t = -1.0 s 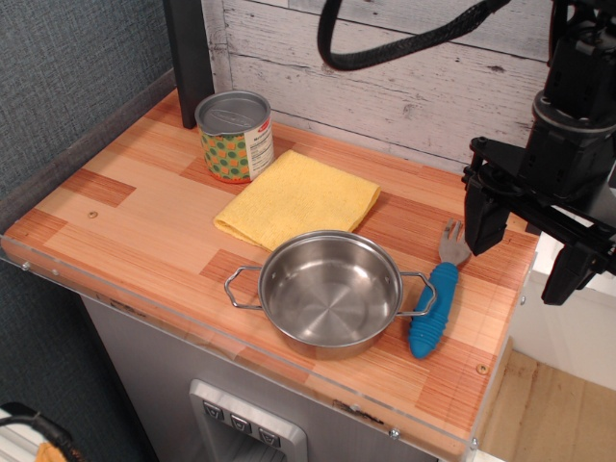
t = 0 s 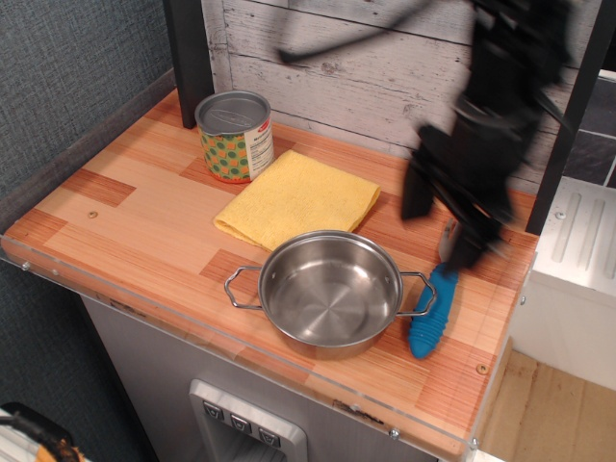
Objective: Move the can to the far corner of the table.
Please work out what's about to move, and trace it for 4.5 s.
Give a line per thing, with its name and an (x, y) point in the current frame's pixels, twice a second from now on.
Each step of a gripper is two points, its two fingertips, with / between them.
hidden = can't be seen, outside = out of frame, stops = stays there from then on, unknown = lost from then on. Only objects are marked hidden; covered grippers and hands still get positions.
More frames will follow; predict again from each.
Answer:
green and orange can: (236, 137) (236, 137) (236, 137) (232, 137) (211, 141) (161, 153) (110, 167) (76, 181) (69, 184) (69, 184)
black robot gripper: (413, 218)/(454, 269) (366, 177)/(394, 220) (319, 137)/(333, 171) (284, 124)/(291, 155) (261, 126)/(269, 157) (210, 136)/(220, 167) (166, 155)/(176, 189) (146, 155)/(161, 188) (174, 139)/(193, 170) (147, 145)/(182, 174)

